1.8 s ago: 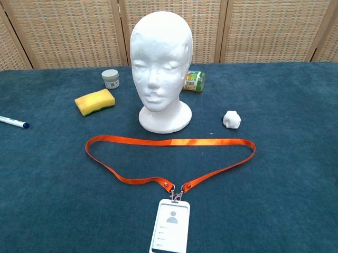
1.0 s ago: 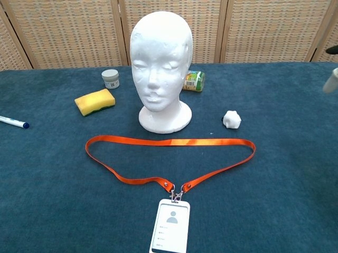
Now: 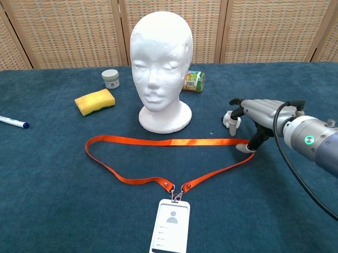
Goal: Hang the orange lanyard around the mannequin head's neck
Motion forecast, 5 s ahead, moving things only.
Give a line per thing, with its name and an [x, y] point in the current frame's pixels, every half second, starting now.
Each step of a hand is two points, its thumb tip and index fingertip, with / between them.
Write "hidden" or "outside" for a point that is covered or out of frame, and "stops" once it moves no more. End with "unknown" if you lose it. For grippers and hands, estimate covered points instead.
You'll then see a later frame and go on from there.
orange lanyard with white badge holder: [170, 191] [170, 191] [170, 191] [170, 190] [171, 189] [171, 189] [171, 189] [170, 189] [170, 188] [169, 186] [166, 180]
left robot hand: outside outside outside outside [31, 131]/[46, 99] [98, 131]/[107, 114] [106, 138]/[113, 126] [113, 143]/[117, 136] [114, 142]/[115, 137] [106, 133]/[107, 128] [87, 111]/[88, 106]
right robot hand: [237, 147]/[233, 135] [238, 145]/[236, 138] [238, 145]/[238, 141] [239, 138]/[238, 134] [239, 133]/[238, 130] [237, 133]/[236, 130] [237, 133]/[236, 129] [238, 132]/[236, 129] [239, 131]/[238, 128] [238, 129]/[237, 125] [236, 113]/[236, 109]

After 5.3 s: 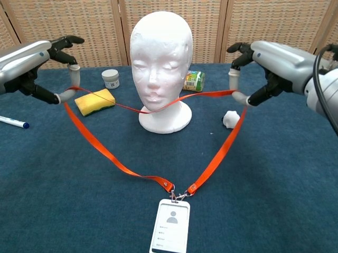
orange lanyard with white badge holder: [163, 172] [172, 110] [177, 86] [178, 74] [177, 66] [177, 67] [176, 77] [165, 109] [164, 112] stops
left robot hand: [74, 92]/[76, 87] [88, 41]/[88, 36] [83, 17]/[82, 12] [89, 11]/[87, 6] [93, 17]/[91, 12] [97, 20]/[95, 16] [106, 27]/[104, 16] [101, 36]/[98, 0] [65, 39]/[71, 0] [15, 50]/[21, 0] outside
right robot hand: [233, 94]/[233, 90] [230, 29]/[231, 25] [239, 0]/[239, 0] [238, 0]/[238, 0] [236, 0]/[236, 0] [231, 0]/[231, 0] [226, 0]/[227, 0] [228, 2]/[229, 0] [259, 6]/[253, 0] [321, 32]/[296, 27] [307, 90]/[274, 87]

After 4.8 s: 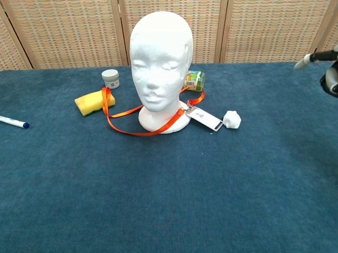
orange lanyard with white badge holder: [164, 112] [164, 112] [164, 112] [164, 112] [165, 115] [167, 124] [166, 133] [166, 139] [166, 139] [165, 142] [163, 154]
right robot hand: [330, 71]/[296, 67] [274, 118]/[242, 116] [243, 118]/[218, 116] [221, 118]/[201, 117] [222, 119]/[206, 124] [223, 129]/[208, 140] [214, 146]/[199, 160] [206, 159]/[192, 176] [219, 142]/[206, 158] [224, 151]/[212, 167] [216, 169]/[205, 185]

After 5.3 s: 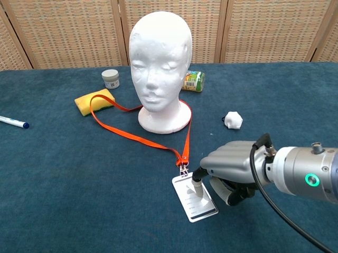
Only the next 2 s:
orange lanyard with white badge holder: [161, 161] [162, 171] [162, 180] stops
right robot hand: [212, 180]/[200, 196] [211, 194]/[200, 211] [207, 191]/[195, 208] [234, 163]/[209, 154] [279, 149]/[236, 100]

